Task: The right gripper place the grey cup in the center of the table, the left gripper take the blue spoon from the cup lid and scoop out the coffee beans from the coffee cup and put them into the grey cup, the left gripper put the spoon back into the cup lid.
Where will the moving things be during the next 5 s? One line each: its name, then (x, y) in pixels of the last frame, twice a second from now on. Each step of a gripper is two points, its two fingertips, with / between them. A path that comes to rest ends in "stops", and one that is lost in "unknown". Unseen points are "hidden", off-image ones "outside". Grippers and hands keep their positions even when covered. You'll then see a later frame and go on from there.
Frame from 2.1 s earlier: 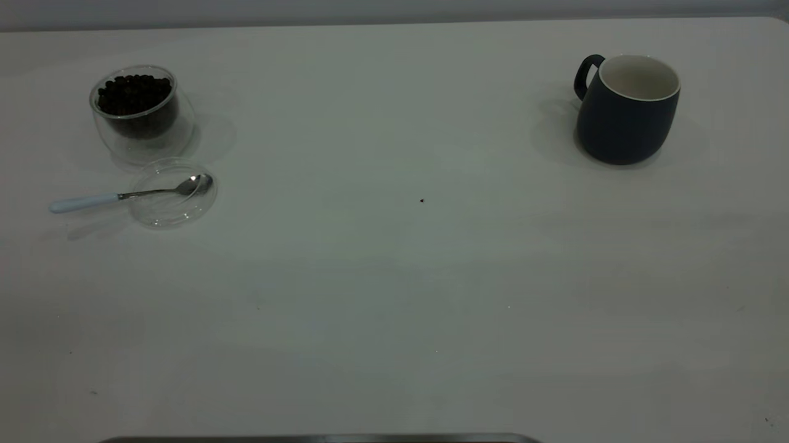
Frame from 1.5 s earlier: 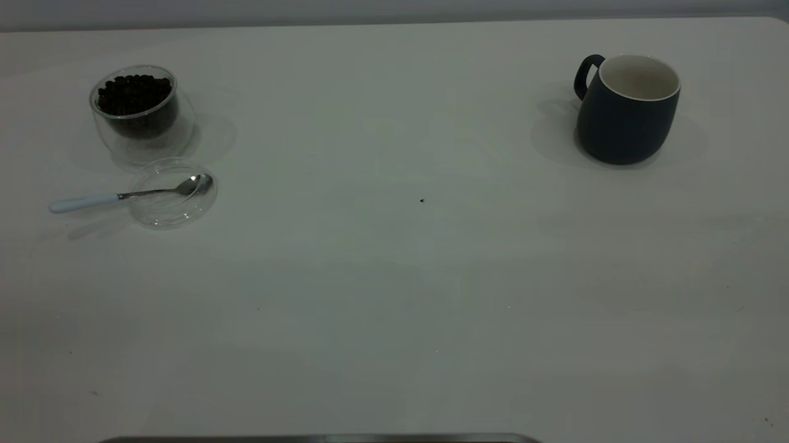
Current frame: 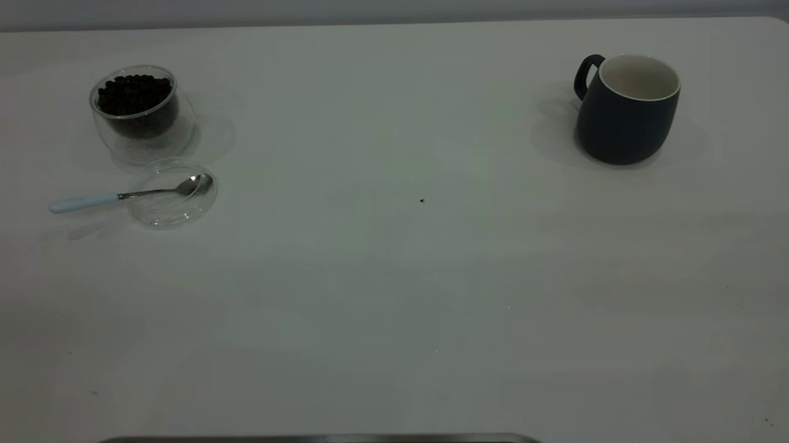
dark grey mug: (626, 108) (626, 108) (626, 108) (626, 108) (626, 108) (555, 115) (484, 121) (439, 131) (408, 140) stops
right gripper: outside outside outside (756, 100)/(743, 64) (721, 94)/(713, 63) (636, 111)/(624, 80) (551, 129)/(535, 97) outside outside outside outside

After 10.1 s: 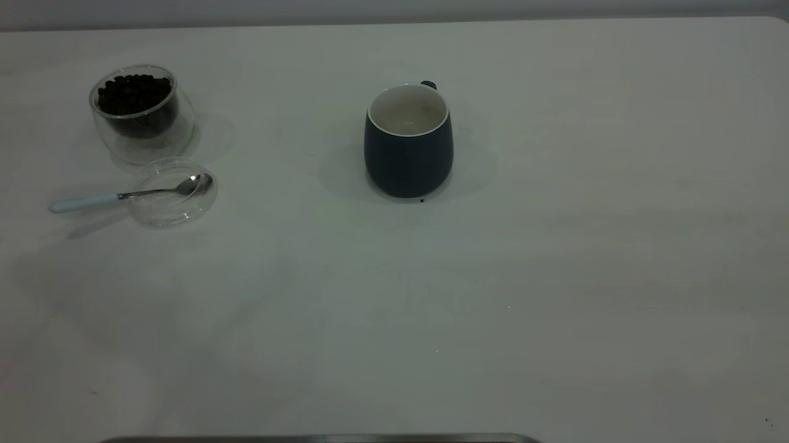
blue-handled spoon: (132, 194) (132, 194) (132, 194) (132, 194) (132, 195) (133, 194) (134, 189) (115, 171) (93, 153) (57, 100) (34, 63)
clear cup lid: (173, 193) (173, 193) (173, 193) (173, 193) (173, 193) (173, 193) (174, 192) (182, 191) (192, 190) stops
left gripper: outside outside (27, 185)/(25, 217) (56, 195)/(57, 226) (95, 184)/(97, 215) (105, 179)/(106, 208) (105, 181)/(106, 202) (83, 162)/(83, 181) (60, 142)/(57, 159) outside outside

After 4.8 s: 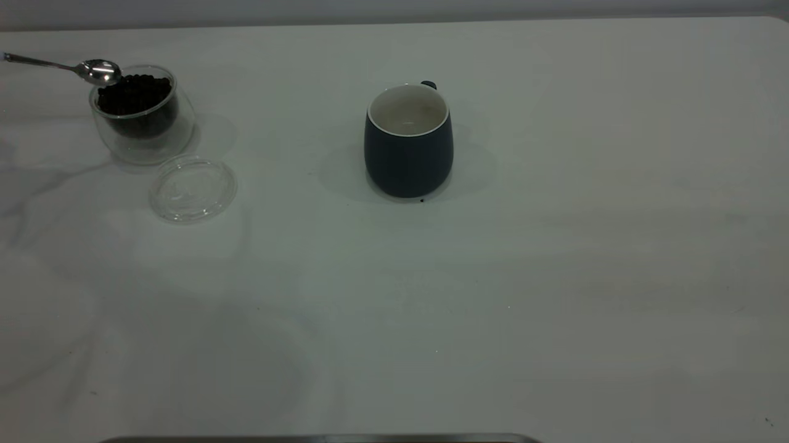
blue-handled spoon: (31, 62) (42, 66) (53, 70) (64, 75) (68, 84) (71, 90) (68, 85) (47, 77) (36, 61) (48, 40) (126, 37)
spoonful of coffee beans: (134, 95) (134, 95) (134, 95) (134, 95) (136, 97) (138, 98) (138, 97) (125, 89) (116, 68) (128, 43) (202, 44)
left gripper: outside outside outside (44, 66)/(39, 78) (50, 72)/(44, 86) (54, 76)/(48, 93) (51, 71)/(46, 89) (24, 64)/(21, 82) (5, 48)/(4, 67) (17, 27)/(17, 47) (96, 22)/(94, 42)

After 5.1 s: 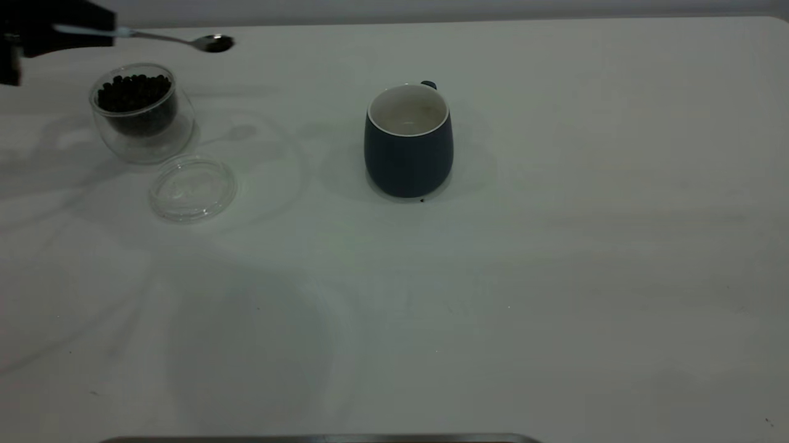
blue-handled spoon: (144, 36) (236, 33) (300, 43) (327, 53) (343, 60) (301, 48) (210, 20) (171, 92) (133, 164) (129, 196) (150, 191)
spoonful of coffee beans: (219, 44) (311, 45) (373, 59) hidden hidden hidden hidden hidden hidden hidden hidden
left gripper: (115, 21)/(112, 41) (207, 15)/(203, 36) (271, 24)/(266, 46) (300, 35)/(294, 54) (318, 46)/(311, 60) (276, 35)/(271, 51) (176, 9)/(174, 30) (140, 84)/(139, 103) (104, 158)/(103, 177) (102, 192)/(102, 210) (125, 183)/(123, 206)

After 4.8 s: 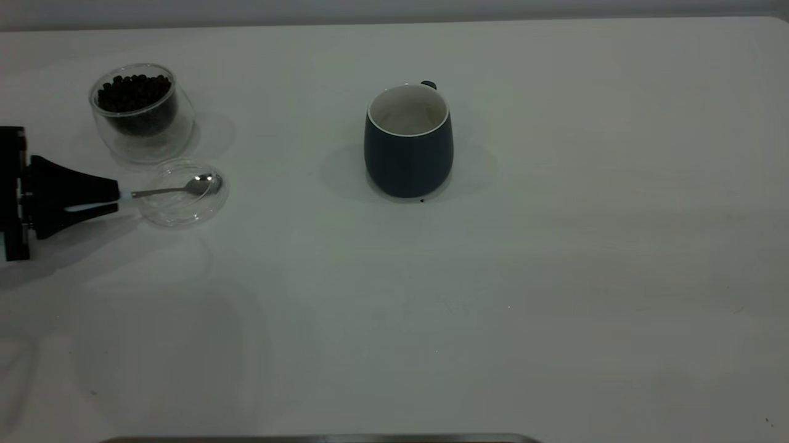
left gripper: (117, 190)/(117, 208) (131, 175)/(128, 203) (105, 150)/(90, 174) (17, 27)/(11, 42) outside outside outside outside outside outside outside

